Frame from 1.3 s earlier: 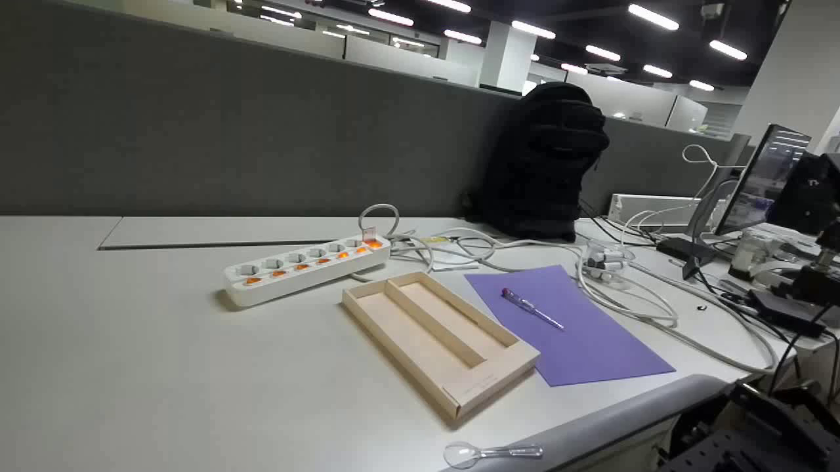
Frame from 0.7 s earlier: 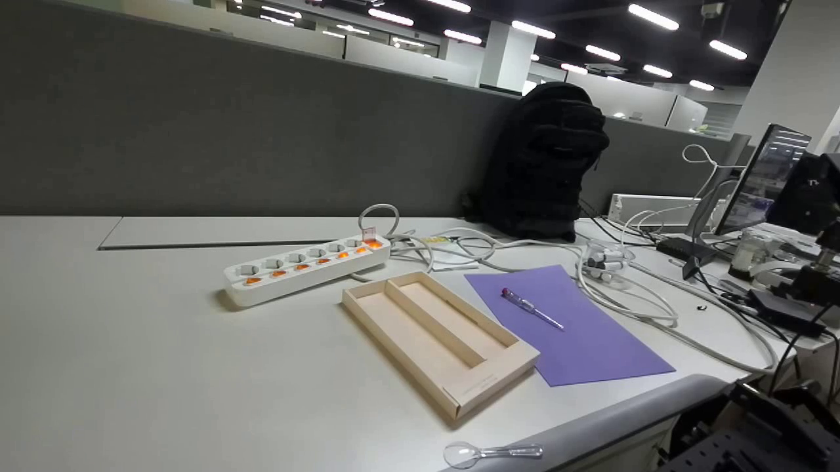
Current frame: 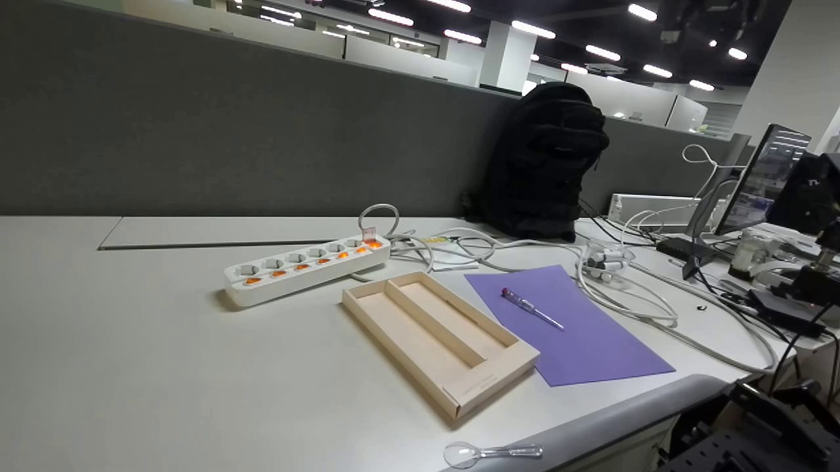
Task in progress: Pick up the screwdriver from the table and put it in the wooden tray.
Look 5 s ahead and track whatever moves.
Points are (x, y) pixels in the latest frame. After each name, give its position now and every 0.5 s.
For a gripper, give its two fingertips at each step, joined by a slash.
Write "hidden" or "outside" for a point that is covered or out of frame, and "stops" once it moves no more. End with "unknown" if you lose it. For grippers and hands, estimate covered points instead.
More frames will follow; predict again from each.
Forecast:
gripper: (711, 63)/(666, 65) (628, 138)/(593, 132) (600, 167)/(578, 159) (586, 167)/(562, 165) (567, 208)/(542, 215) (559, 250)/(537, 261) (556, 254)/(534, 266) (539, 276)/(516, 287) (541, 285)/(518, 294) (533, 306)/(523, 310) (522, 302)/(518, 304)

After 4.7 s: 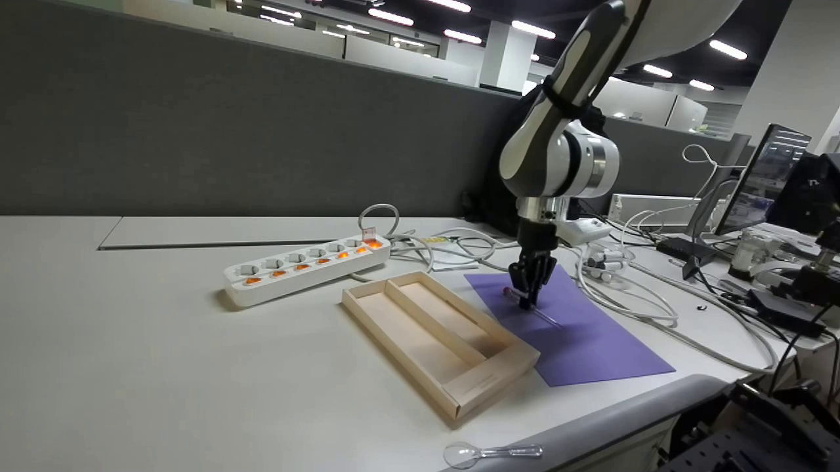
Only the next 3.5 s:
clear screwdriver with red cap: (529, 305) (512, 292) (503, 302) (495, 314) (490, 326) (500, 339) (495, 346) (495, 345)
gripper: (530, 305)/(525, 307) (511, 293)/(508, 295) (493, 298)/(491, 300) (487, 322)/(484, 325) (488, 325)/(483, 327) (498, 340)/(492, 342) (507, 340)/(486, 344) (515, 296)/(481, 298)

